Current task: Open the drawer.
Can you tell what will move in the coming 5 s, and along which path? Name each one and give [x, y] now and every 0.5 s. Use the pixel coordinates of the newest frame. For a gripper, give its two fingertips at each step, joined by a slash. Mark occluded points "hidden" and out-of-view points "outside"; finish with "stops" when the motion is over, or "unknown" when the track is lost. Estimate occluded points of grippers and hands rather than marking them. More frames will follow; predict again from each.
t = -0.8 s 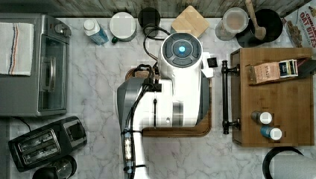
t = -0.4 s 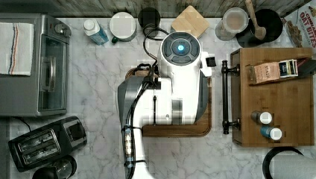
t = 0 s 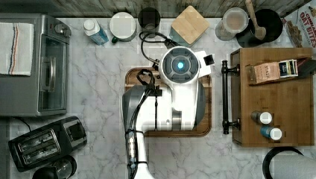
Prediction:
wooden drawer with black handle: [266, 98] [266, 98] [266, 98] [266, 98] [266, 98] [266, 98] [266, 98] [266, 98] [266, 98] [259, 98] [248, 98]
gripper: [185, 82]/[163, 70] [194, 84]/[171, 82] [223, 86]/[199, 85] [239, 88]/[216, 85] [236, 89]/[214, 87] [234, 87]/[212, 88] [232, 90]/[211, 90] [231, 92]/[210, 91] [228, 95]/[208, 93] [224, 94]/[204, 91] [210, 95]/[191, 91]

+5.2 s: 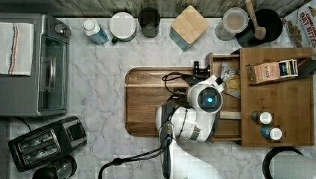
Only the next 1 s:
wooden drawer with black handle: [239, 98] [223, 98] [220, 98]
gripper: [201, 95]/[182, 91] [180, 94]/[161, 93] [180, 96]/[161, 94]

